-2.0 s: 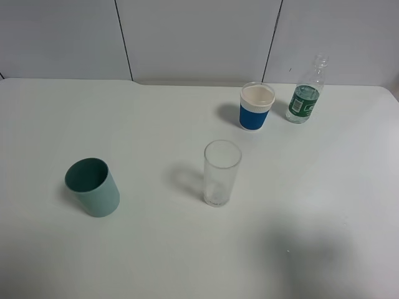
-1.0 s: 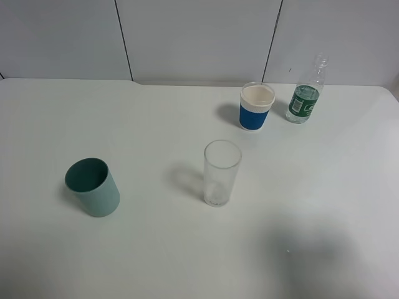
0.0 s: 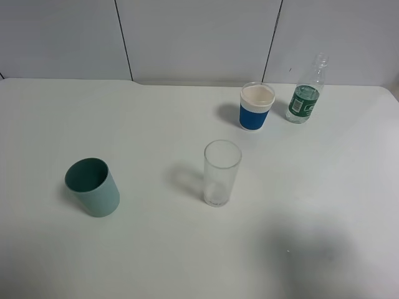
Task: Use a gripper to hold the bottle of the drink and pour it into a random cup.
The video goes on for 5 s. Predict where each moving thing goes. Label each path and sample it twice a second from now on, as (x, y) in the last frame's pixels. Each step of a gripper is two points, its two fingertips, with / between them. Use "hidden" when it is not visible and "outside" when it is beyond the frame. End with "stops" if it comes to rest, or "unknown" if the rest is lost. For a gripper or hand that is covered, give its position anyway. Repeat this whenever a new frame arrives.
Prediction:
black robot gripper: outside outside outside outside (381, 113)/(395, 97) (354, 111)/(371, 94) (331, 119)/(344, 105) (311, 120)/(321, 111) (309, 118)/(315, 107) (305, 113)/(313, 101) (299, 109)/(310, 95)

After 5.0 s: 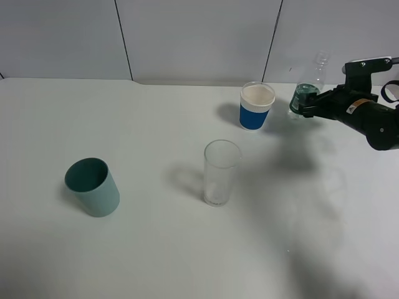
clear plastic bottle with green label: (308, 88) (309, 88) (309, 88) (311, 86) (317, 79) (339, 58) (330, 49) (288, 54) (259, 64) (247, 84) (260, 84)
black robot gripper: (299, 109)/(310, 95) (292, 103)/(310, 92) (290, 105)/(311, 92) (292, 102)/(313, 90) (297, 96)/(320, 84) (314, 80)/(340, 67) (304, 72)/(333, 59) (266, 73)/(297, 63) (240, 83)/(270, 73) (230, 102)/(259, 91) (247, 103)/(274, 87)

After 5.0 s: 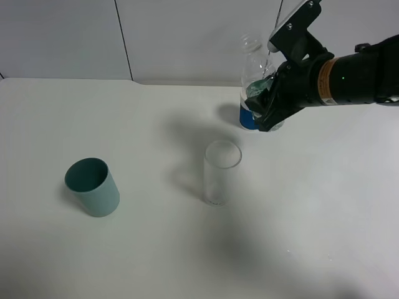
clear plastic bottle with green label: (261, 84) (257, 84) (256, 85) (254, 92) (253, 97) (253, 99) (251, 102) stops
black robot gripper: (247, 103)/(274, 87) (252, 103)/(272, 79) (252, 105)/(270, 76) (252, 111)/(266, 79) (255, 113)/(261, 80) (259, 114)/(258, 81) (260, 115)/(253, 83) (260, 116)/(250, 84) (261, 115)/(249, 84) (261, 114)/(246, 85) (262, 112)/(243, 86)

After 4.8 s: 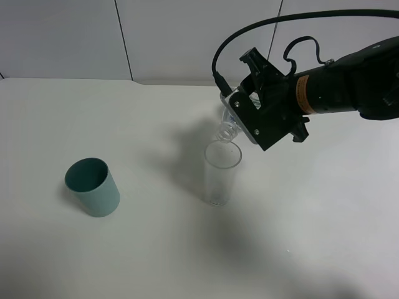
clear plastic bottle with green label: (249, 104) (249, 104) (250, 104) (251, 104) (251, 102) (249, 102) (247, 102) (247, 102) (247, 101) (246, 101) (240, 93)
black robot gripper: (262, 112)/(244, 86) (262, 111)/(242, 87) (263, 110)/(241, 88) (264, 110)/(241, 88) (264, 108)/(240, 86) (263, 107)/(237, 87) (262, 107)/(236, 87) (262, 105)/(236, 88) (262, 104)/(236, 88) (262, 103)/(234, 89) (256, 94)/(226, 80)

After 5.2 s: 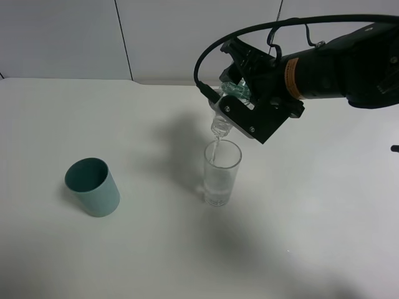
black robot gripper: (254, 90)/(223, 76) (254, 90)/(222, 77) (254, 89)/(221, 77) (254, 88)/(221, 78) (254, 88)/(221, 79) (254, 87)/(220, 79) (254, 87)/(220, 80) (253, 85)/(218, 80) (252, 84)/(217, 81) stops

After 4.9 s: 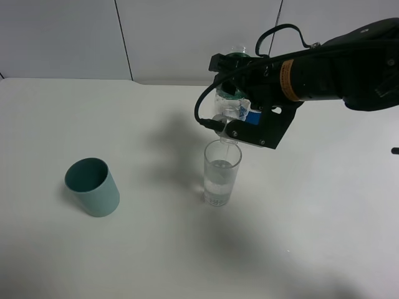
clear plastic bottle with green label: (233, 92) (233, 92) (233, 92) (236, 91) (251, 81) (266, 71) (278, 66) (278, 86) (278, 107) (274, 119) (268, 129)
black robot gripper: (251, 83)/(215, 82) (251, 82)/(215, 83) (251, 86)/(218, 80) (248, 103)/(237, 70) (250, 97)/(255, 71) (252, 91)/(273, 73) (253, 88)/(289, 77) (256, 107)/(289, 97) (258, 126)/(289, 117) (254, 137)/(284, 129) (249, 146)/(278, 138)

